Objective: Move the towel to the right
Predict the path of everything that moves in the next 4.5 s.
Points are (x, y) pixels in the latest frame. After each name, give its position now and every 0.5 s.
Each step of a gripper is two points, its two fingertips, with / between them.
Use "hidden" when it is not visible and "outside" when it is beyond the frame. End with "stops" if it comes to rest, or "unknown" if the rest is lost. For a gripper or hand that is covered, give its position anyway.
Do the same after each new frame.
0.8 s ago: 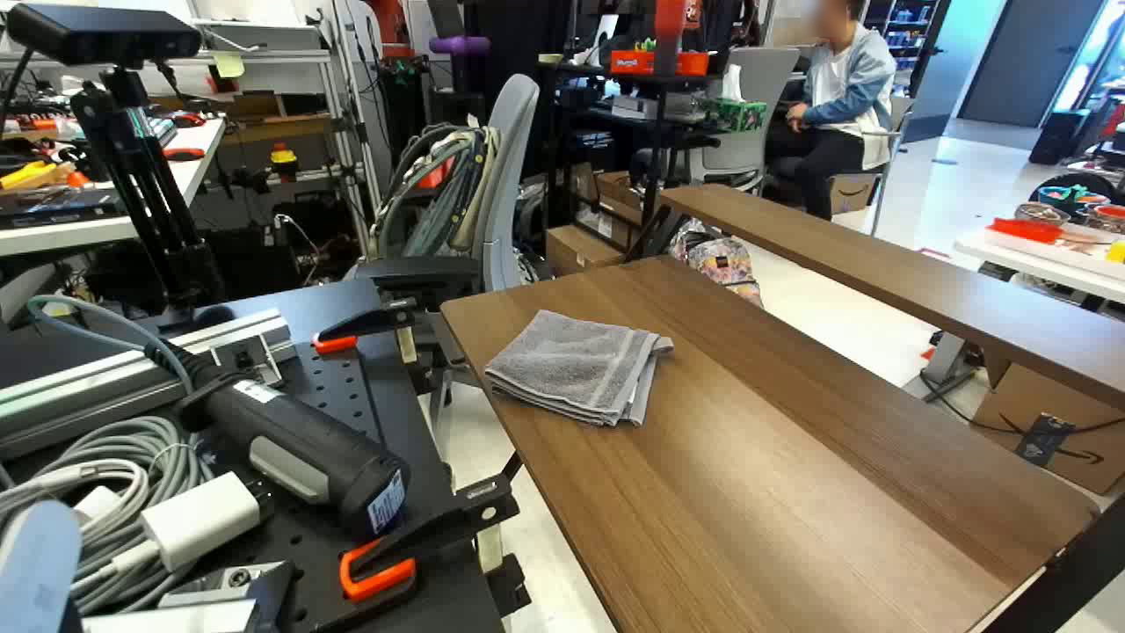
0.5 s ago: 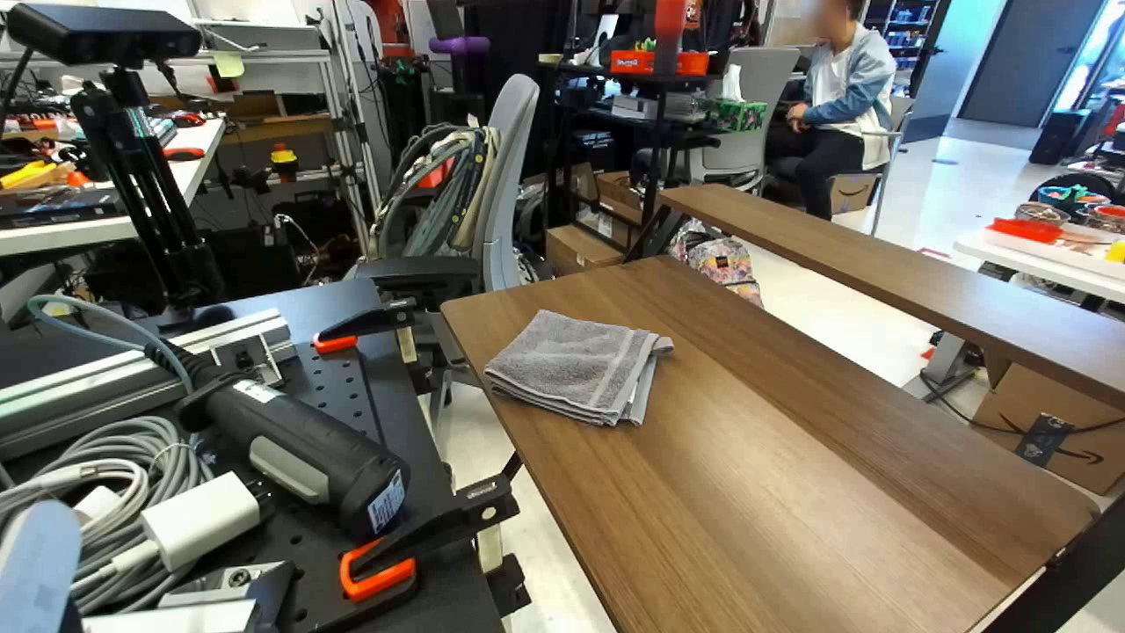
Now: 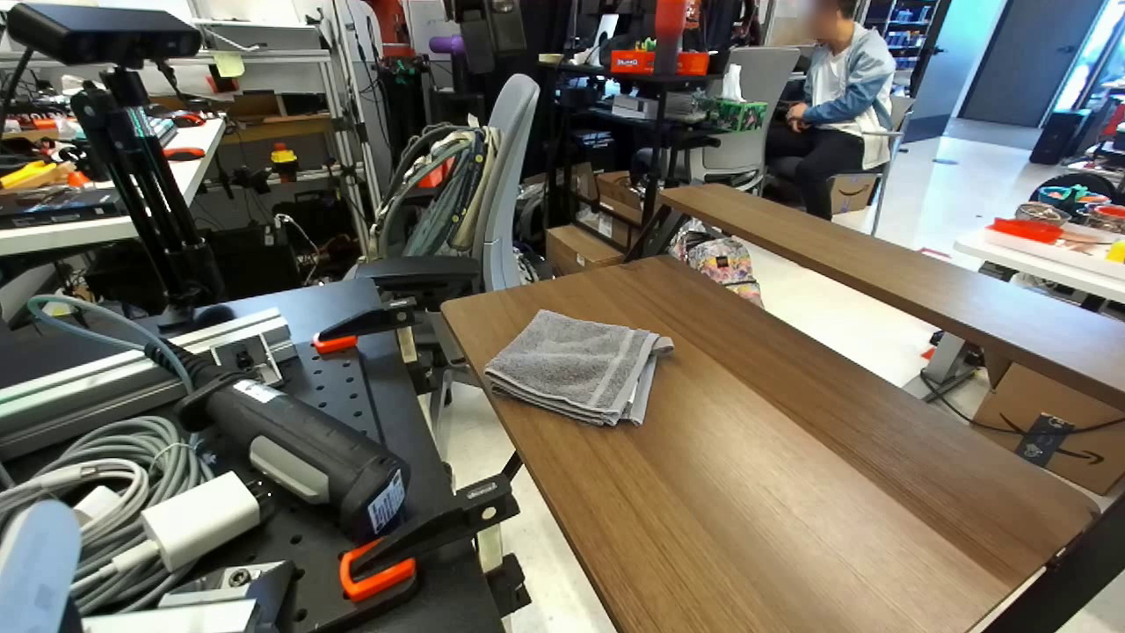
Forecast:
folded gray towel: (578, 366) (578, 366) (578, 366) (580, 366) (603, 372) (626, 377) (660, 391) (722, 428) (784, 465) (809, 480)
gripper: (515, 51)/(488, 69) (563, 154)/(532, 147) (585, 283)/(553, 259) (604, 369)/(573, 337) (603, 378)/(572, 348) (626, 380)/(593, 350) (689, 406)/(652, 373) (762, 457)/(717, 417) (832, 495)/(780, 443) (842, 483)/(789, 431)

